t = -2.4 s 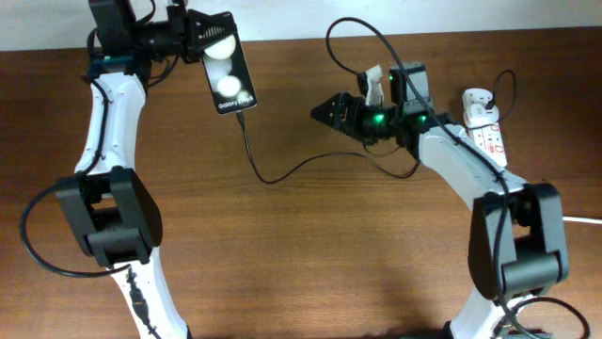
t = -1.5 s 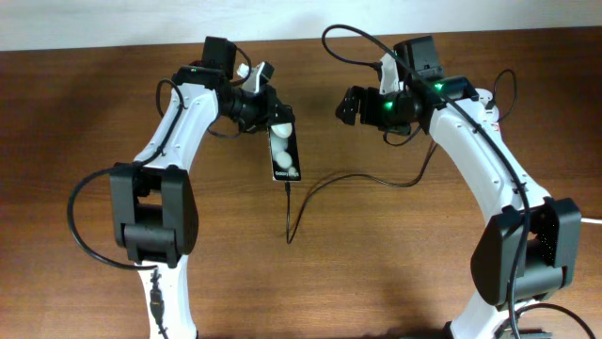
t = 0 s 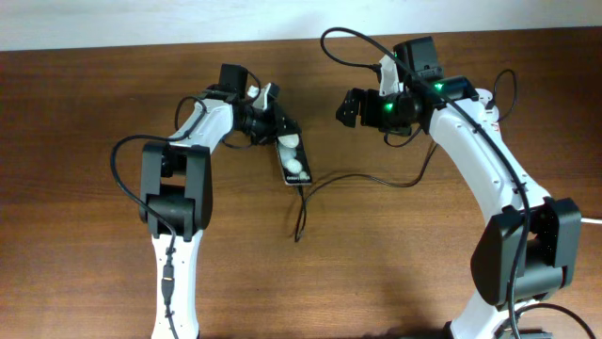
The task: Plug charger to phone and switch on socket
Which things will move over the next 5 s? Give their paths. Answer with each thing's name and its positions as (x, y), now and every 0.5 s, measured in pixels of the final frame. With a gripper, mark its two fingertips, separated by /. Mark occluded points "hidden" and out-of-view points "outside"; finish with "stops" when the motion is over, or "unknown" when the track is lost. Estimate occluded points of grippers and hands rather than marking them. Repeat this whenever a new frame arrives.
black smartphone: (293, 154) (293, 157) (291, 159) (290, 160) (291, 160) (291, 160) (291, 161) (297, 158) (306, 156) stops
robot's left gripper: (297, 133)/(301, 131) (291, 139)/(313, 120) (271, 148)/(296, 124) (234, 160)/(257, 130) (240, 160)/(276, 143) (260, 151)/(296, 133) (267, 152)/(302, 134) (274, 142)/(308, 123) (287, 132)/(319, 113) (272, 94)/(297, 68) (197, 123)/(240, 112)

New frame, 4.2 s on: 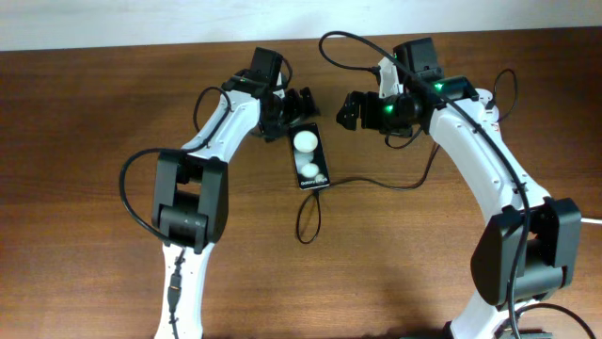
robot's left gripper: (288, 132)/(319, 112) (234, 109)/(272, 89) (183, 125)/(225, 111) (183, 123)/(225, 109) (183, 123)/(225, 108) (183, 123)/(225, 108) (183, 122)/(225, 108) (183, 121)/(225, 107) (183, 119)/(225, 105) (183, 119)/(225, 105) (183, 103)/(224, 91)
robot's right gripper: (339, 117)/(377, 123) (340, 118)/(378, 124) (383, 97)/(421, 111) (509, 108)/(541, 132) (482, 98)/(514, 111) (466, 108)/(496, 120) (461, 112)/(493, 124) (459, 112)/(488, 126) (499, 101)/(535, 121) (520, 89)/(564, 109) (520, 89)/(564, 109)

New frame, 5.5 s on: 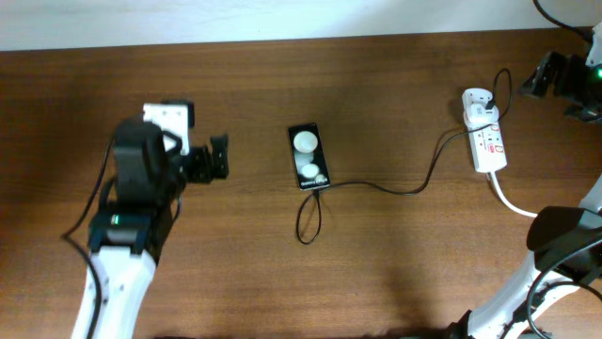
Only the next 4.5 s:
robot's left gripper: (177, 134)/(225, 134) (155, 198)/(206, 198) (154, 216)/(205, 215) stops
robot's right gripper: (520, 89)/(563, 109) (520, 89)/(563, 109) (520, 89)/(563, 110) (520, 89)/(563, 110) (520, 89)/(564, 109) (445, 101)/(489, 102) (435, 165)/(489, 153) (422, 203)/(473, 196) (429, 203)/(479, 201) (429, 203)/(479, 201)

